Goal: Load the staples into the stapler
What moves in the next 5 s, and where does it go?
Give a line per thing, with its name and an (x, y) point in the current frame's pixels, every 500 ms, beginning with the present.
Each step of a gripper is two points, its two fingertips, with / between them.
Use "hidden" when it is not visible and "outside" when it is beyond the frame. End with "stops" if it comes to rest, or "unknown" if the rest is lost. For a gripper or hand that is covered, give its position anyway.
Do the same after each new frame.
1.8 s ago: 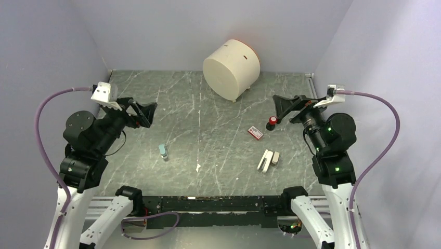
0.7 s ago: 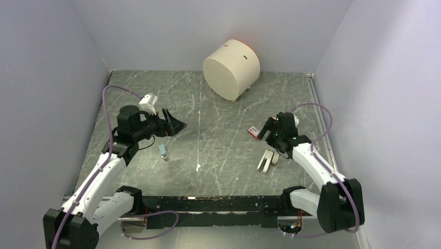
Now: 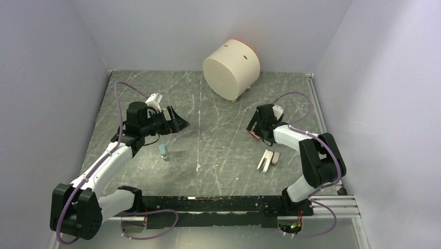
red and white staple box: (255, 133) (249, 132) (234, 132) (229, 133) (228, 133) (227, 132) (226, 131) (224, 132) (220, 134) stops
robot's left gripper: (176, 126)/(189, 124) (175, 126)/(188, 124) (175, 128)/(188, 125) (175, 132)/(189, 128) (179, 133)/(192, 128) (183, 136)/(194, 130) (191, 135)/(199, 129) (205, 131)/(210, 127) (212, 133)/(215, 131) stops
robot's right gripper: (251, 128)/(264, 135) (245, 125)/(258, 131) (231, 128)/(242, 131) (221, 127)/(237, 127) (218, 132)/(227, 120) (223, 137)/(228, 126) (226, 135)/(228, 129) (223, 135)/(225, 129) (218, 138)/(220, 131) stops

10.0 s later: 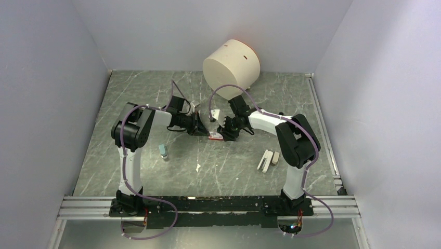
red and white staple box: (216, 136) (212, 135) (210, 135) (210, 135) (210, 135) (210, 135) (210, 135) (205, 134) (193, 131) (188, 129) (188, 129)
robot's left gripper: (210, 135)/(210, 135) (206, 133)/(206, 133) (195, 129)/(195, 129) (202, 132)/(205, 130) (205, 134)/(208, 132) (204, 133)/(206, 132) (205, 133)/(207, 132) (204, 134)/(204, 134) (184, 129)/(185, 129) (167, 117)/(177, 115) (152, 117)/(169, 115)
robot's right gripper: (224, 140)/(225, 134) (224, 139)/(225, 134) (224, 139)/(225, 134) (224, 140)/(225, 134) (224, 140)/(225, 134) (224, 140)/(225, 134) (224, 140)/(225, 134) (224, 139)/(225, 134) (223, 140)/(225, 133) (221, 118)/(227, 109) (223, 126)/(233, 123)

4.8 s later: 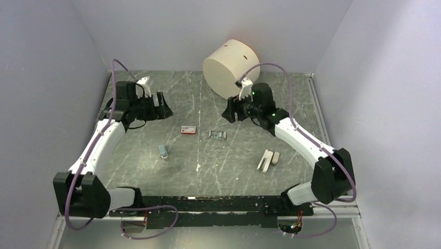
inner tray of staples: (217, 135) (217, 134) (218, 133) (216, 130) (215, 126) stops
robot's left gripper: (157, 115)/(173, 114) (146, 127)/(164, 123) (143, 140)/(161, 132) (143, 145)/(159, 135) (143, 144)/(159, 134) (137, 136)/(154, 126) (113, 133)/(129, 119) (108, 137)/(125, 122) (108, 137)/(125, 122) (109, 137)/(125, 122) (128, 136)/(144, 124)
robot's right gripper: (222, 115)/(231, 110) (223, 140)/(234, 139) (217, 145)/(229, 144) (216, 139)/(225, 139) (215, 129)/(222, 129) (200, 128)/(211, 126) (166, 154)/(178, 148) (159, 157)/(168, 152) (159, 153)/(166, 149) (162, 153)/(166, 151) (185, 149)/(189, 148)

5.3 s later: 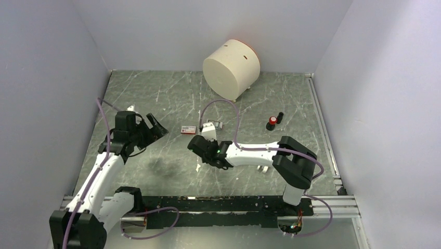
robot's left gripper: (154, 140)/(168, 131) (171, 148)/(184, 141) (182, 155)/(192, 150) (198, 160)/(205, 156) (206, 161)/(207, 161) (206, 162)/(206, 162) (207, 163)/(207, 163) (204, 161)/(210, 160) stops
robot's right gripper: (205, 154)/(210, 153) (206, 157)/(214, 155) (207, 155)/(211, 154) (209, 153)/(212, 154) (208, 154)/(211, 154) (210, 152)/(214, 153) (211, 143)/(216, 143) (212, 145)/(216, 145) (212, 149)/(216, 149) stops

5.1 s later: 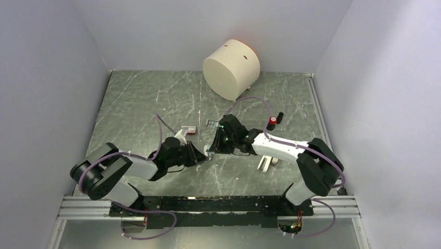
small light blue stapler: (209, 152) (211, 153) (215, 155) (215, 155) (205, 149) (191, 144) stops
robot's left gripper: (207, 159)/(208, 159) (207, 162)/(208, 161) (211, 166)/(212, 165) (212, 165)/(213, 165) (201, 160)/(202, 160) (189, 156)/(190, 155) (187, 156)/(189, 155) (181, 157)/(184, 156) (172, 134)/(183, 132) stops
robot's right gripper: (210, 150)/(214, 151) (212, 151)/(216, 151) (213, 143)/(219, 143) (211, 145)/(221, 146) (216, 141)/(227, 142) (217, 140)/(227, 142) (220, 137)/(230, 139) (226, 137)/(237, 140) (253, 147)/(267, 151) (269, 154)/(278, 159) (274, 157)/(280, 161)

